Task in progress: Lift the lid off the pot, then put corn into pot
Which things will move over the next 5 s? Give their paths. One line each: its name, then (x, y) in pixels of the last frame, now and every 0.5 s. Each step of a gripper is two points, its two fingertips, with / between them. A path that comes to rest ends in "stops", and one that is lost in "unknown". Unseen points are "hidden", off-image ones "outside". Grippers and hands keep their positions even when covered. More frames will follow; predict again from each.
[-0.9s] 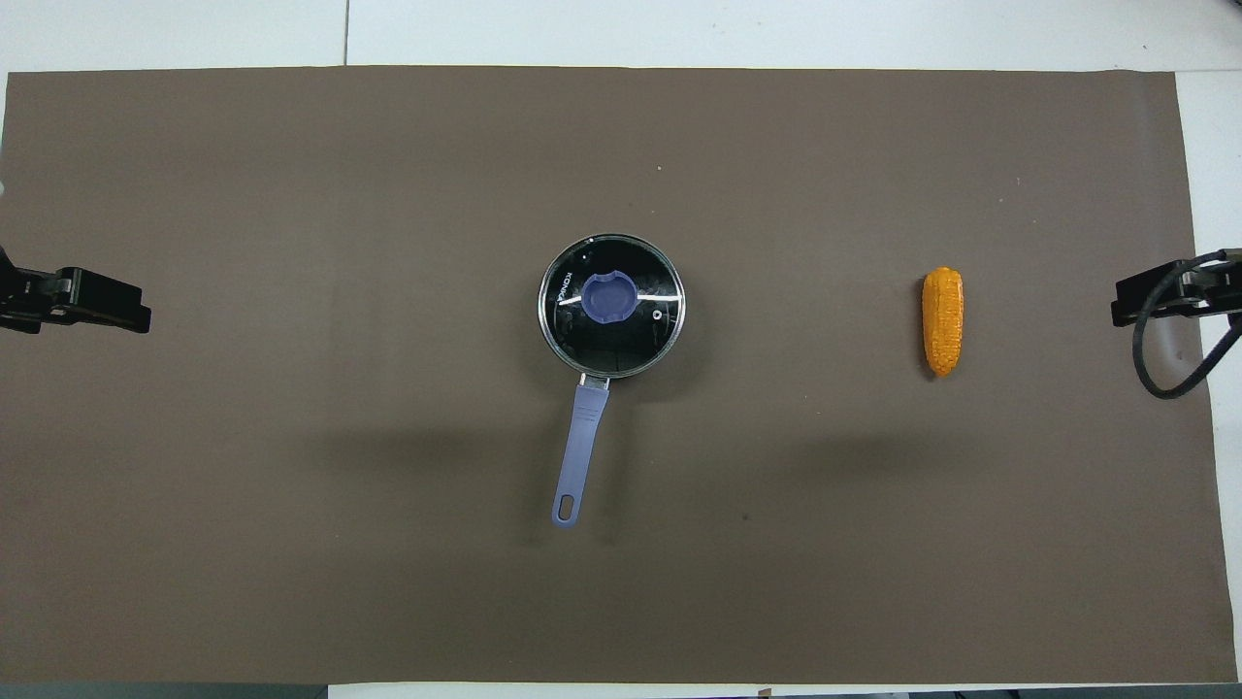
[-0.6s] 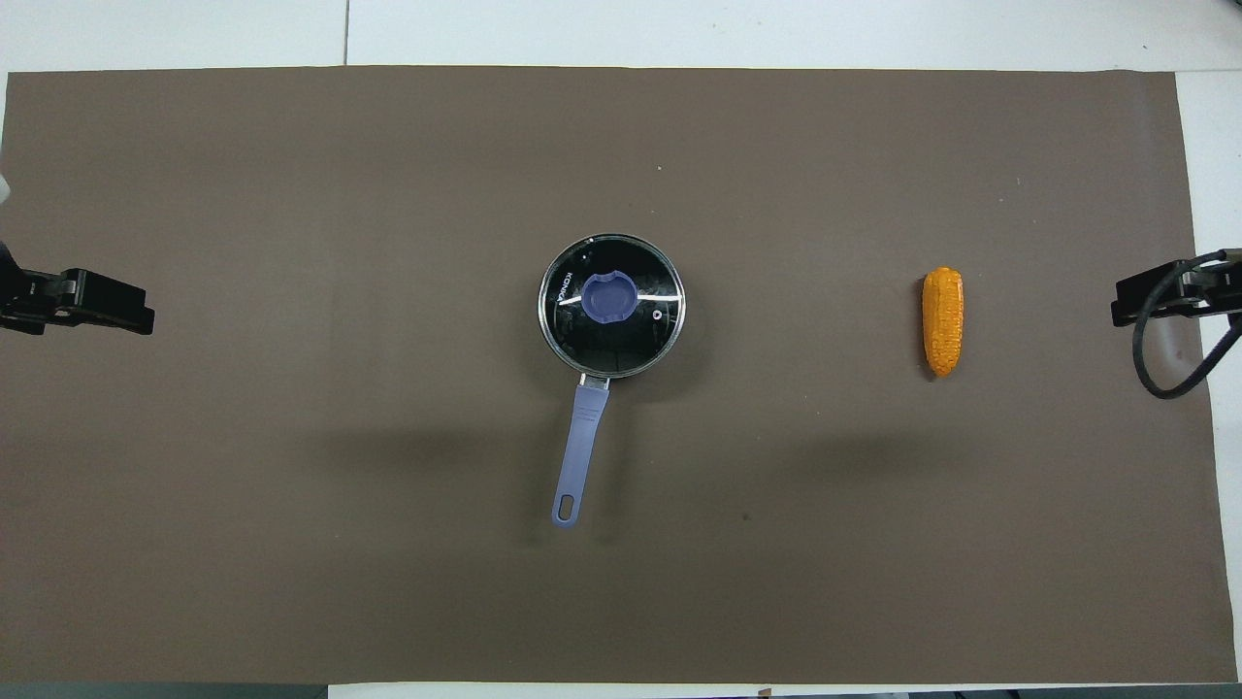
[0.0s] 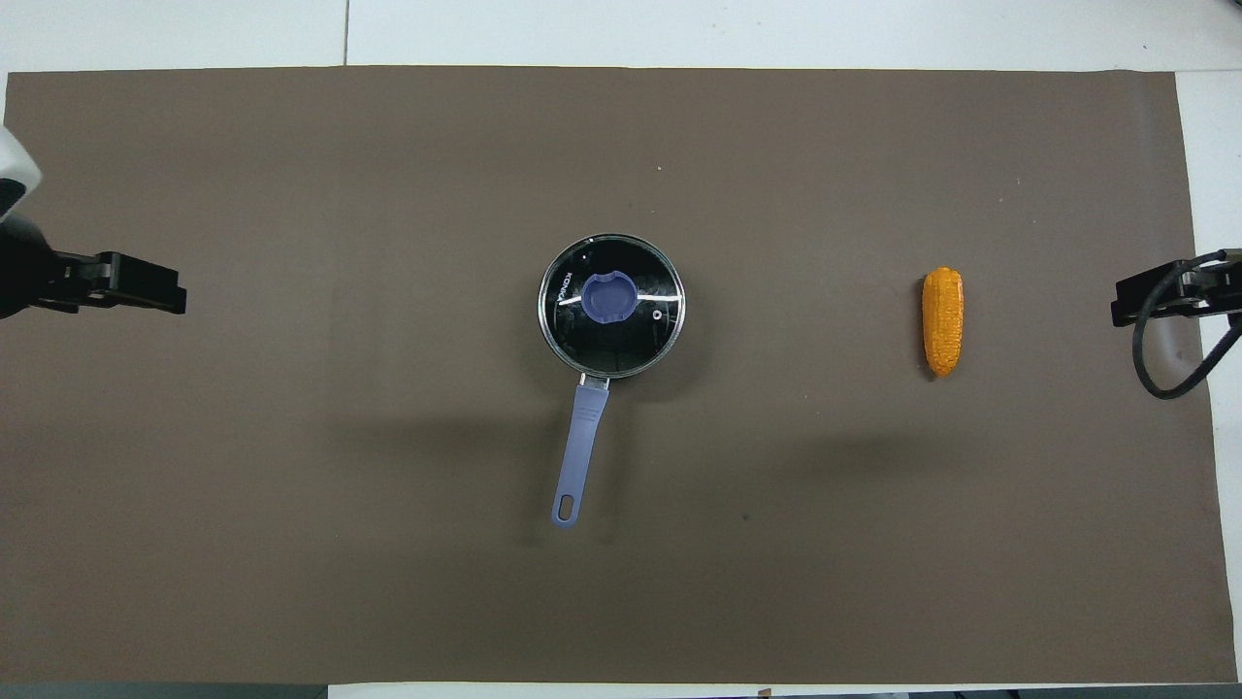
glass lid with blue knob: (611, 305) (611, 305) (611, 305) (611, 305) (611, 305) (611, 305) (611, 305) (611, 305) (611, 305) (610, 303) (537, 287)
yellow corn cob: (941, 320) (941, 320) (941, 320) (941, 320) (941, 320) (941, 314) (951, 295) (957, 277) (941, 274) (902, 269) (826, 277)
robot's left gripper: (185, 298)/(84, 299) (513, 263)/(425, 269) (619, 281)/(539, 286) (635, 285)/(557, 289) (644, 287)/(567, 290) (644, 286)/(567, 289) (649, 286)/(572, 288) (642, 287)/(573, 290) (635, 288)/(583, 292) (634, 287)/(581, 291) (564, 265)/(504, 275)
robot's right gripper: (1231, 314)/(1121, 314) (1231, 311)/(1121, 311) (1154, 253)/(1059, 254) (1009, 290)/(933, 293) (974, 312)/(905, 314) (954, 315)/(917, 316) (973, 277)/(941, 279) (973, 269)/(939, 273) (953, 268)/(920, 270) (919, 260)/(886, 260) (846, 269)/(812, 270)

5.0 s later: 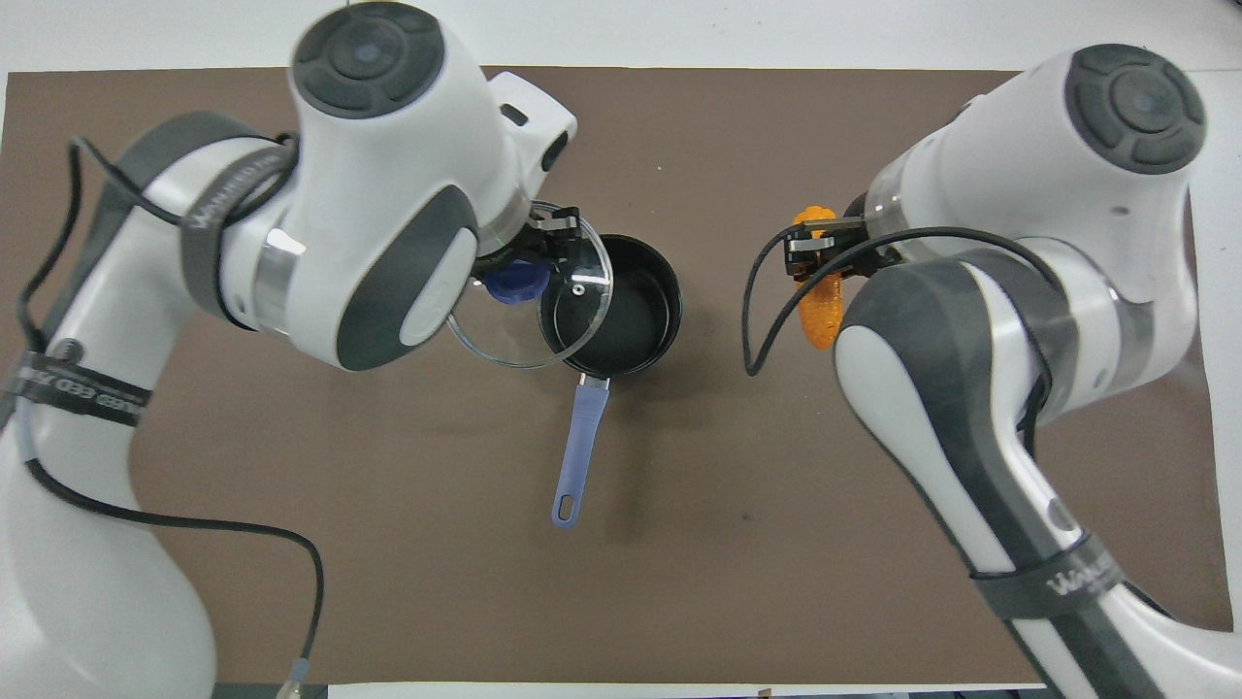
glass lid with blue knob: (530, 285) (278, 269) (187, 298) (213, 318) (223, 322) stops
yellow corn cob: (819, 278) hidden hidden hidden (611, 309) stops
robot's left gripper: (549, 261)/(488, 271) (258, 225)/(199, 230) (194, 287)/(144, 285) (223, 306)/(176, 303) (229, 306)/(167, 302) (196, 271)/(122, 267) (105, 273)/(14, 271) (105, 346)/(5, 347) (133, 336)/(28, 337) stops
robot's right gripper: (833, 271)/(799, 271) (626, 302)/(594, 299) (604, 305)/(575, 302) (623, 308)/(593, 305) (658, 293)/(584, 285) (859, 253)/(767, 247) (1151, 284)/(1038, 285) (1163, 325)/(1054, 330) (1195, 328)/(1086, 329) (1195, 328)/(1089, 326) (1211, 325)/(1106, 320)

